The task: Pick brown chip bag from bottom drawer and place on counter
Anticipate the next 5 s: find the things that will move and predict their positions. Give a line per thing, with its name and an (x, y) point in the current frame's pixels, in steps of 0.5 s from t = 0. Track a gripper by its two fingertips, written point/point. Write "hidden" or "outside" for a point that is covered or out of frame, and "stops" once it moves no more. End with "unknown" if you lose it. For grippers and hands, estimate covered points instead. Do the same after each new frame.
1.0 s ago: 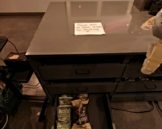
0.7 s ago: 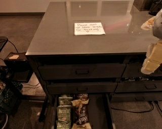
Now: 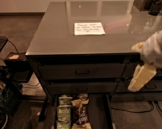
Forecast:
robot gripper with yellow fingers: (132, 48)/(131, 90) (119, 69)/(115, 105) (109, 84)/(103, 115) (105, 93)/(100, 121) (105, 96)/(100, 123) (100, 100)/(96, 126) (95, 103)/(93, 126) (90, 105)/(88, 128) (90, 105)/(87, 128) (87, 105)/(82, 127) (85, 104)/(78, 126)

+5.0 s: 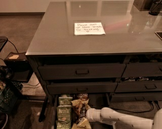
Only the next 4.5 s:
brown chip bag: (81, 115) (81, 115) (81, 115) (81, 115) (81, 115) (81, 115) (79, 117) (80, 118) (80, 118) (82, 117)
robot gripper with yellow fingers: (85, 104)/(78, 126) (84, 102)/(78, 122) (83, 100)/(78, 119) (83, 99)/(78, 116) (83, 99)/(79, 116) (82, 100)/(79, 115) (80, 105)/(79, 112) (81, 107)/(80, 111) (83, 109)/(83, 112) (87, 108)/(87, 111)

